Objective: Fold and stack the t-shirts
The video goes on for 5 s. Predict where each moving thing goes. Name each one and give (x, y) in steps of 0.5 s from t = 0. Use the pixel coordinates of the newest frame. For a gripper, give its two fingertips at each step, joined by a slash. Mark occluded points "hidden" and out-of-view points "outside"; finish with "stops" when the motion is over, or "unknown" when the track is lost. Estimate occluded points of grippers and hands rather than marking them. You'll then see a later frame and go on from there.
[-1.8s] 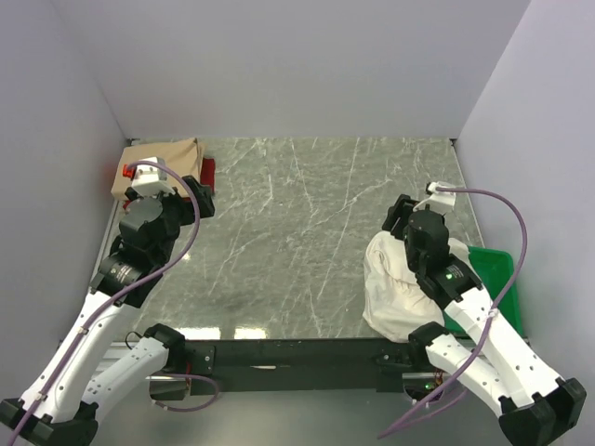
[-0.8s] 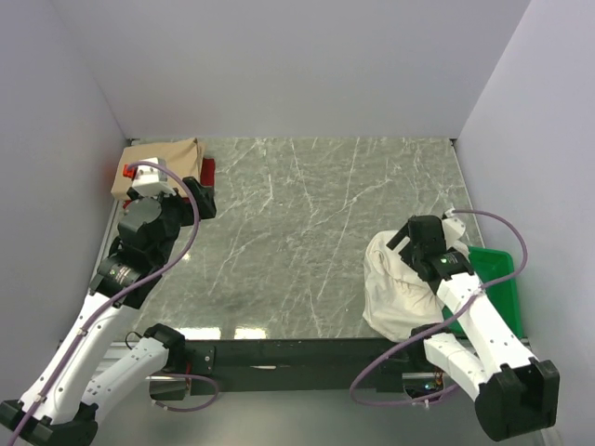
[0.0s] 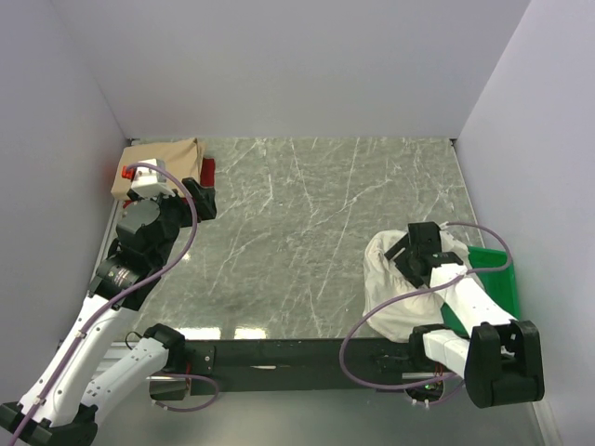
cream white t-shirt: (413, 282) (413, 280) (414, 276) (398, 231) (356, 192) (298, 203) (286, 219) stops
green plastic tray: (444, 288) (445, 288) (447, 287) (438, 266) (428, 243) stops
robot's left gripper: (177, 193)/(212, 187) (178, 193)/(212, 188) (180, 193)/(214, 188) (181, 193)/(216, 189) (183, 193)/(217, 189) (183, 193)/(217, 189) (187, 195)/(221, 191) (205, 216)/(235, 212) (211, 268)/(237, 258) (219, 292)/(240, 280) (230, 292)/(245, 282)
robot's right gripper: (389, 258)/(406, 275) (407, 262)/(407, 262) (435, 222)/(435, 222) (421, 161)/(421, 161) (366, 115)/(366, 115) (299, 102)/(299, 102) (277, 113)/(300, 114) (301, 200)/(322, 205) (311, 225)/(333, 227) (314, 232)/(336, 234) (306, 250)/(327, 249)

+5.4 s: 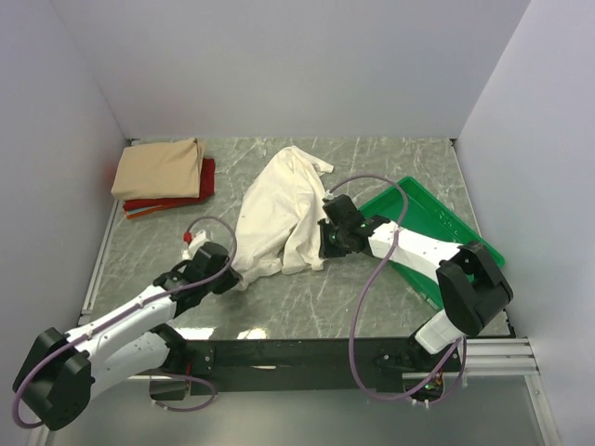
cream white t-shirt: (283, 216) (275, 222) (255, 232) (262, 221) (275, 216) (278, 218) (278, 218) (278, 218) (278, 218) (277, 220) (280, 224)
robot's left gripper: (240, 276)/(240, 276) (179, 199)/(179, 199) (120, 217)/(120, 217) (125, 218)/(125, 218) (170, 216)/(170, 216) (176, 212)/(176, 212) (185, 206)/(185, 206) (184, 207)/(184, 207) (181, 211)/(181, 211) (175, 211)/(175, 211) (169, 211)/(169, 211)
robot's right gripper: (320, 255)/(322, 254) (343, 202)/(343, 202) (376, 180)/(376, 180) (385, 106)/(385, 106) (338, 161)/(354, 164) (306, 231)/(317, 230) (309, 250)/(318, 249) (305, 248)/(315, 248) (310, 246)/(310, 246) (327, 228)/(327, 228) (335, 242)/(347, 241)

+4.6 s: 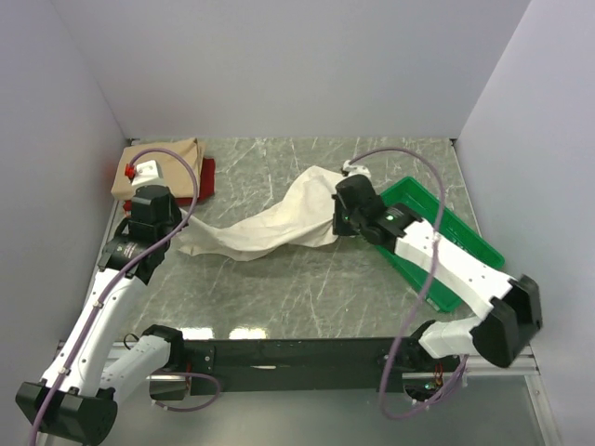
cream white t-shirt: (277, 220) (282, 225) (286, 230) (287, 231) (289, 232) (290, 236) stops
robot's right gripper: (335, 223)/(335, 223) (338, 256)/(349, 255) (334, 274)/(347, 273) (333, 279)/(346, 278) (341, 278)/(341, 278) (348, 258)/(359, 257) (345, 280)/(359, 279) (316, 309)/(328, 306) (307, 316)/(319, 312) (309, 318)/(317, 315) (312, 316)/(313, 316)

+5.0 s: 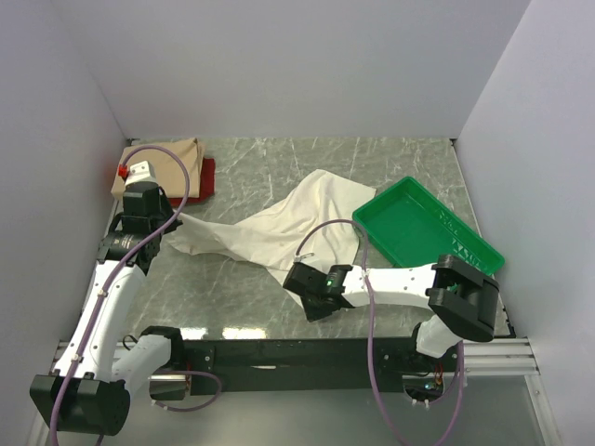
cream white t-shirt: (290, 238) (281, 228) (233, 190) (239, 186) (262, 234) (262, 174) (268, 203) (275, 236) (255, 250) stops
robot's left gripper: (170, 214)/(170, 214) (168, 209)/(168, 209) (139, 132)/(139, 132) (41, 93)/(41, 93) (140, 81)/(140, 81) (155, 98)/(155, 98) (45, 109)/(45, 109) (121, 90)/(121, 90) (184, 160)/(208, 149) (173, 202)/(198, 187) (178, 239)/(201, 222)
robot's right gripper: (312, 316)/(313, 316) (322, 283)/(322, 283) (338, 167)/(338, 167) (428, 131)/(428, 131) (384, 115)/(384, 115) (375, 121)/(375, 121) (451, 123)/(451, 123) (403, 87)/(403, 87) (330, 141)/(351, 142) (302, 181)/(324, 177) (288, 235)/(307, 233)

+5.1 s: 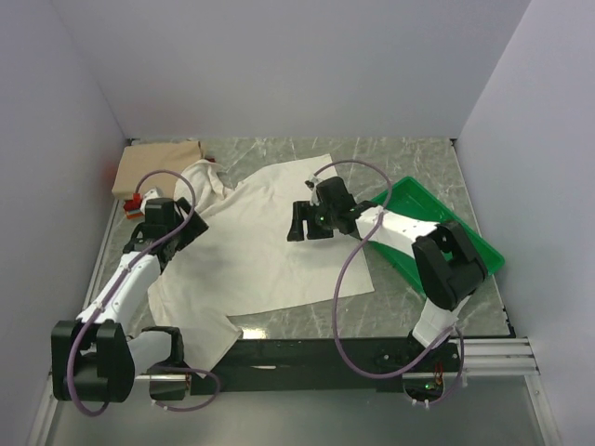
cream white t-shirt: (255, 249) (255, 249) (253, 246) (251, 243) (251, 242) (251, 242) (255, 234) (255, 231) stops
robot's left gripper: (181, 241)/(204, 224) (192, 249)/(215, 233) (196, 233)/(218, 218) (197, 225)/(220, 213) (187, 232)/(210, 216) (186, 255)/(209, 237) (189, 236)/(212, 221) (189, 233)/(214, 221) (175, 256)/(199, 236) (163, 259)/(184, 238) (158, 246)/(179, 225)
robot's right gripper: (288, 238)/(306, 236) (296, 234)/(314, 235) (303, 233)/(321, 235) (307, 226)/(325, 229) (285, 235)/(303, 235) (275, 247)/(293, 247) (286, 233)/(303, 235) (289, 228)/(306, 230) (297, 233)/(315, 234) (306, 244)/(324, 245) (309, 236)/(327, 239)

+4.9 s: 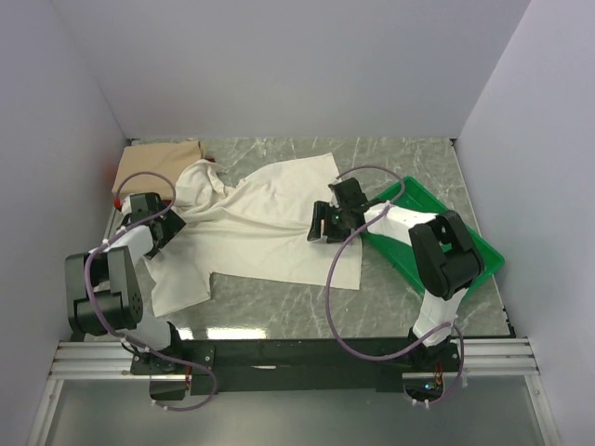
robot's left gripper: (158, 249)/(179, 228) (160, 240)/(182, 220) (144, 258)/(162, 232) (154, 297)/(162, 273) (156, 298)/(160, 285) (160, 293)/(163, 285) (163, 293)/(166, 284) (165, 286)/(165, 285) (170, 284)/(170, 284) (172, 278)/(172, 278) (175, 276)/(176, 274)
robot's right gripper: (309, 238)/(328, 240) (309, 232)/(327, 235) (317, 208)/(334, 211) (337, 210)/(352, 216) (343, 209)/(357, 215) (346, 207)/(359, 214) (346, 207)/(359, 214) (347, 208)/(360, 214) (345, 208)/(359, 214) (325, 219)/(342, 222) (342, 256)/(362, 257)

